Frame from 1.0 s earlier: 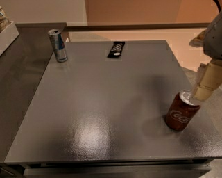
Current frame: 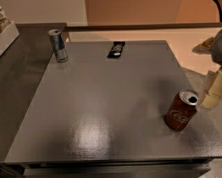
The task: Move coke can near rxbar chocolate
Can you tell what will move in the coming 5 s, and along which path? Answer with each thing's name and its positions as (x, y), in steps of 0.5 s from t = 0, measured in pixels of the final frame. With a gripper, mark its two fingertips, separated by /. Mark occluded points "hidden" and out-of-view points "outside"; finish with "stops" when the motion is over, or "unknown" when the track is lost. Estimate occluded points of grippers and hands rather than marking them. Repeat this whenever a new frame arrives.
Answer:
red coke can: (182, 110) (182, 110) (182, 110) (182, 110) (182, 111) (181, 108) (176, 97) (170, 83) (164, 68) (154, 61) (143, 53)
robot gripper: (199, 109)/(193, 50) (201, 120)/(190, 60) (198, 129)/(184, 70) (192, 130)/(182, 79) (181, 118)/(177, 92) (179, 113)/(175, 90) (173, 100)/(171, 81) (164, 84)/(165, 68) (155, 67)/(159, 55) (145, 59)/(149, 47) (135, 50)/(139, 40)

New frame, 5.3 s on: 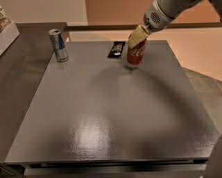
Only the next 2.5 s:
red coke can: (137, 49) (136, 48) (134, 48) (132, 48) stops
robot gripper: (128, 45)/(132, 35) (127, 44)/(132, 35) (126, 44)/(130, 35) (124, 44)/(128, 35) (121, 46)/(127, 35) (119, 47)/(127, 35)

